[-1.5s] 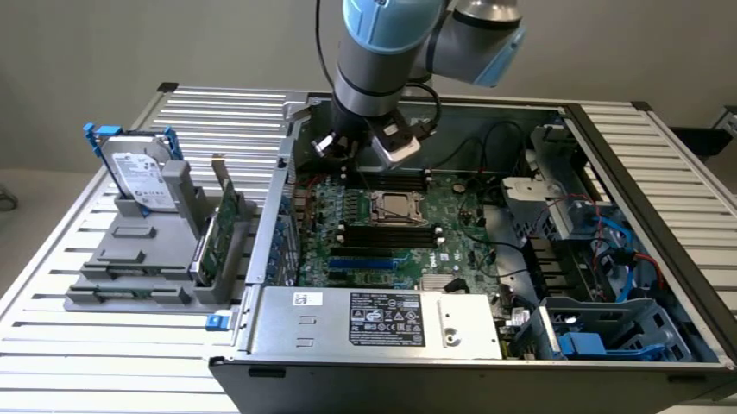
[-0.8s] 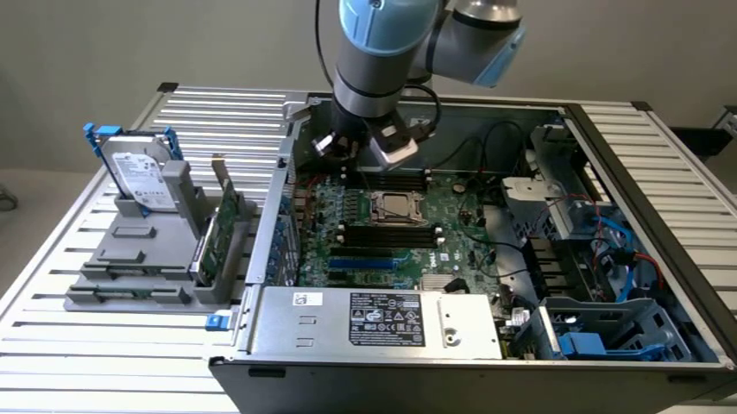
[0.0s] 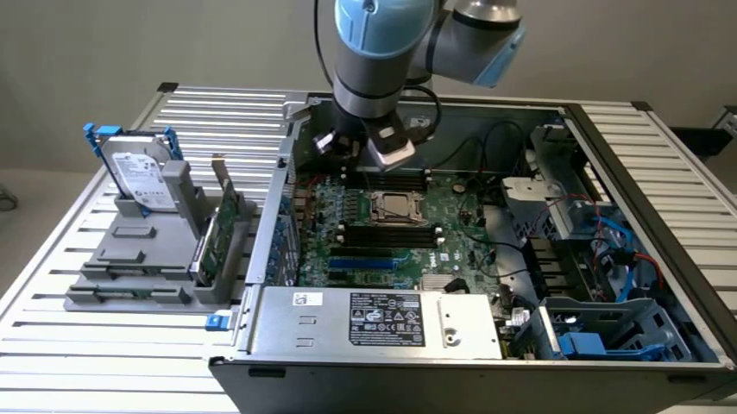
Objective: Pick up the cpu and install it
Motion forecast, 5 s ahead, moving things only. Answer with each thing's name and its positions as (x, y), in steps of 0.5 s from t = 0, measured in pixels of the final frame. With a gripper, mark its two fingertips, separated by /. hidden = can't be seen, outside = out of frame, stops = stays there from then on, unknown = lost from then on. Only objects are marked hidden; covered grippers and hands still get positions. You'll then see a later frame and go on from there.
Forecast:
metal CPU socket lever: (366, 181) (368, 180) (369, 180) (371, 179) (372, 179) (373, 179) (375, 180) (380, 182) stops
gripper: (354, 157)/(354, 157) (356, 156)/(356, 156) (359, 154)/(360, 154) (364, 153)/(365, 152) (367, 153)/(368, 153) (368, 154)/(368, 154) (370, 155)/(370, 155) (371, 156)/(372, 156) (374, 158)/(375, 158) (376, 163)/(376, 163) (376, 168)/(376, 168)

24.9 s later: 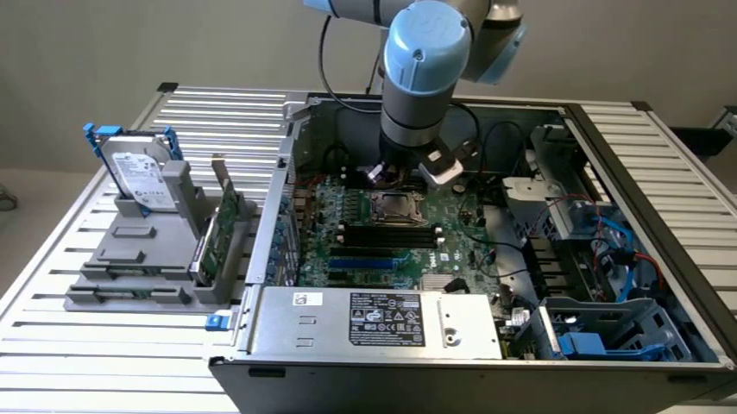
gripper: (398, 182)/(398, 181) (397, 181)/(397, 181) (395, 180)/(396, 180) (393, 177)/(393, 177) (391, 171)/(391, 171) (387, 168)/(387, 168) (380, 168)/(381, 168) (375, 170)/(375, 170) (377, 176)/(377, 176) stops

